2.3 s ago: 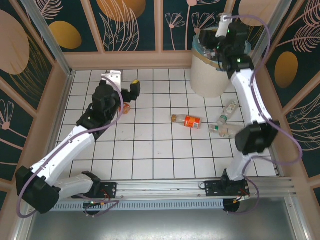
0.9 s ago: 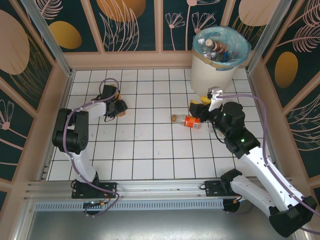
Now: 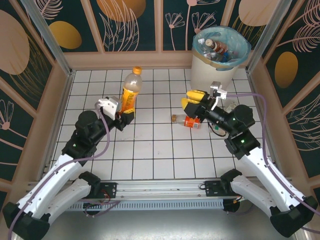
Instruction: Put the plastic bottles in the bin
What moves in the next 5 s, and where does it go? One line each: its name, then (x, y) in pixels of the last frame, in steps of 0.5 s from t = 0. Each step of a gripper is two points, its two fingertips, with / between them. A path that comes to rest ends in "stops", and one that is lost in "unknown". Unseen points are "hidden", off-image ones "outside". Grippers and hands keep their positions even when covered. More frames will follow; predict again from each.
yellow-label bottle with orange cap: (130, 91) (135, 100) (139, 109) (179, 61) (203, 39) (211, 43) (217, 47) (218, 45) (221, 45) (220, 44) (218, 44)
robot's left gripper: (124, 101)/(133, 107) (131, 113)/(139, 120) (133, 116)/(140, 124) (124, 108)/(139, 123) (126, 106)/(142, 120) (126, 107)/(141, 121) (126, 108)/(141, 122) stops
robot's right gripper: (183, 99)/(187, 93) (157, 94)/(161, 88) (144, 93)/(146, 90) (155, 66)/(160, 63) (235, 3)/(243, 2) (217, 33)/(223, 32) (214, 33)/(220, 31) (220, 27)/(225, 26) (221, 27)/(226, 26) (214, 30)/(220, 28) (204, 37)/(221, 35)

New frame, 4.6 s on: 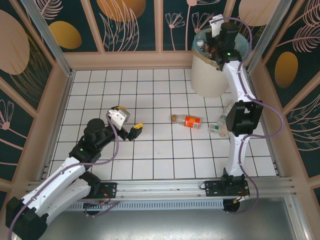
robot's left gripper: (126, 109)/(141, 122) (126, 110)/(141, 123) (126, 111)/(141, 124) (126, 111)/(141, 124) (126, 111)/(141, 123) (126, 111)/(141, 124) (126, 109)/(142, 121) (156, 102)/(165, 120) (179, 108)/(181, 126) (186, 116)/(187, 132) (186, 119)/(186, 131)
robot's right gripper: (211, 32)/(219, 29) (206, 33)/(221, 31) (209, 40)/(215, 40) (210, 42)/(218, 42) (208, 27)/(217, 27) (204, 35)/(211, 35) (206, 33)/(216, 33) (215, 74)/(227, 73) (213, 101)/(226, 100) stops

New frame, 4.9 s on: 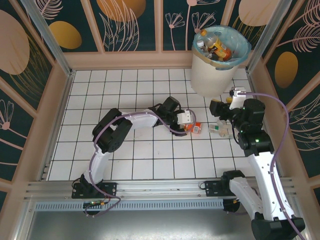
red-label bottle with gold cap: (188, 126) (188, 120) (183, 109) (175, 97) (173, 96) (190, 67) (217, 40) (225, 44) (227, 49) (227, 52) (226, 53)
robot's left gripper: (186, 119)/(187, 132) (185, 121)/(185, 130) (179, 102)/(183, 112) (172, 96)/(177, 105) (172, 98)/(177, 107) (162, 85)/(175, 100) (149, 79)/(167, 94) (152, 88)/(168, 103) (152, 89)/(168, 105) stops
robot's right gripper: (213, 100)/(226, 99) (213, 99)/(226, 98) (211, 92)/(222, 91) (191, 90)/(198, 87) (171, 97)/(176, 91) (178, 73)/(185, 69) (219, 29)/(230, 30) (221, 35)/(232, 34) (227, 36)/(243, 36) (227, 37)/(237, 37) (225, 37)/(236, 37)

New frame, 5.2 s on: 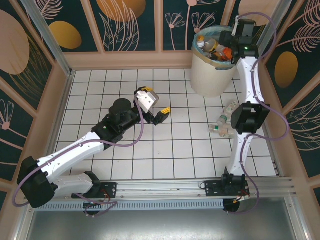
wide clear bottle with green neck band: (226, 130) (226, 130) (226, 130) (226, 130) (227, 133) (232, 125) (250, 85) (241, 53) (228, 49) (224, 51) (222, 52)
robot's left gripper: (154, 91)/(169, 107) (156, 92)/(170, 107) (178, 104)/(190, 120) (184, 106)/(194, 122) (183, 107)/(193, 124) (180, 104)/(192, 121) (176, 98)/(189, 114) (174, 96)/(189, 110) stops
robot's right gripper: (225, 35)/(239, 37) (243, 66)/(255, 73) (226, 118)/(238, 131) (224, 121)/(233, 136) (227, 125)/(234, 138) (231, 124)/(236, 134) (254, 77)/(260, 86) (243, 34)/(246, 43) (238, 34)/(242, 48) (237, 27)/(242, 38) (213, 39)/(218, 42)

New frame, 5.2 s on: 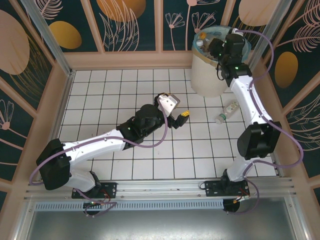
slim clear bottle with white label: (227, 112) (227, 112) (227, 112) (227, 112) (227, 112) (229, 114) (226, 84) (222, 54) (219, 39) (215, 45) (212, 50)
robot's left gripper: (172, 97)/(187, 110) (171, 96)/(187, 110) (171, 97)/(186, 110) (171, 97)/(186, 111) (169, 101)/(184, 114) (167, 102)/(183, 114) (166, 101)/(182, 114) (163, 98)/(179, 111) stops
robot's right gripper: (215, 42)/(220, 46) (225, 45)/(232, 49) (223, 41)/(235, 48) (250, 84)/(262, 95) (231, 104)/(243, 116) (227, 108)/(237, 117) (238, 93)/(246, 99) (233, 50)/(245, 51) (213, 35)/(224, 30) (207, 39)/(225, 29) (205, 22)/(219, 18)

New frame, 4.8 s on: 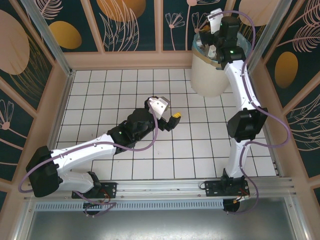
red-label bottle with gold cap: hidden hidden hidden hidden (235, 45) (235, 45) (233, 47) stops
robot's left gripper: (162, 100)/(178, 112) (161, 102)/(177, 113) (161, 102)/(178, 114) (162, 103)/(178, 114) (162, 103)/(179, 114) (163, 103)/(179, 115) (162, 104)/(178, 115) (162, 104)/(179, 114) (150, 97)/(169, 105) (82, 111)/(101, 104) (84, 116)/(103, 113)
robot's right gripper: (204, 30)/(222, 23) (207, 40)/(213, 39) (209, 48)/(218, 47) (211, 13)/(222, 15) (201, 31)/(211, 33) (203, 29)/(214, 31) (245, 18)/(254, 21) (235, 40)/(243, 43) (229, 34)/(241, 39) (221, 111)/(234, 114) (220, 114)/(233, 117)

